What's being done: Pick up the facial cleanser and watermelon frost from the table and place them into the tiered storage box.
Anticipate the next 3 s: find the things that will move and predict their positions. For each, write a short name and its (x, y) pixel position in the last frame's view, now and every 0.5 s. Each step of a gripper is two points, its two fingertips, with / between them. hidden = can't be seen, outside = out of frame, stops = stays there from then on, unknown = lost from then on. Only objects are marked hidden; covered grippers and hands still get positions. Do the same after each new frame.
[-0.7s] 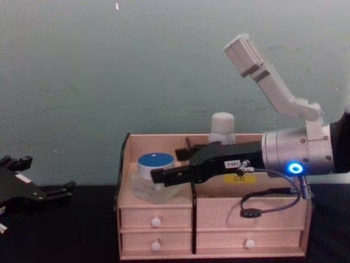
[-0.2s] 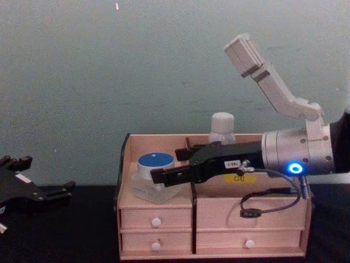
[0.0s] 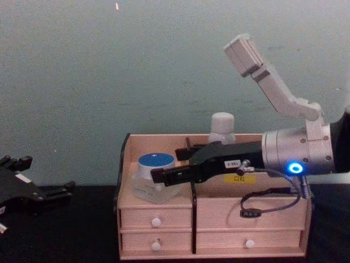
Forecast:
robot's right gripper: (154, 176)/(178, 155) (153, 160)/(177, 139) (179, 143)/(202, 121) (279, 139)/(305, 120) outside (349, 194)/outside (345, 199)/outside

